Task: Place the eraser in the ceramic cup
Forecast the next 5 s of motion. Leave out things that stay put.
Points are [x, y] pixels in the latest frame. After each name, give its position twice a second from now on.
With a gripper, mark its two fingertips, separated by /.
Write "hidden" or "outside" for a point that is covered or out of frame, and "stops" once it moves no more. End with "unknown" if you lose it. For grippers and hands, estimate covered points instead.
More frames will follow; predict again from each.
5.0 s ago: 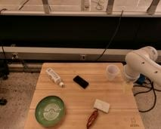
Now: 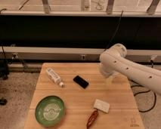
robot's right gripper: [106, 85]/[97, 70] [104, 85]/[94, 70] [102, 84]/[91, 70] [100, 84]/[89, 70] [99, 83]/[87, 71] [97, 84]/[85, 72] [96, 84]/[83, 74] [95, 85]/[82, 75] [95, 85]/[80, 77] [94, 85]/[79, 78] [94, 85]/[78, 80]

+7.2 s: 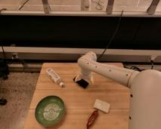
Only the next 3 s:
robot's right gripper: [91, 85]/[76, 82] [91, 85]/[76, 83] [91, 84]/[76, 84] [91, 83]/[76, 84] [88, 82]/[77, 83] [83, 82]/[81, 83] [82, 84]/[81, 84]

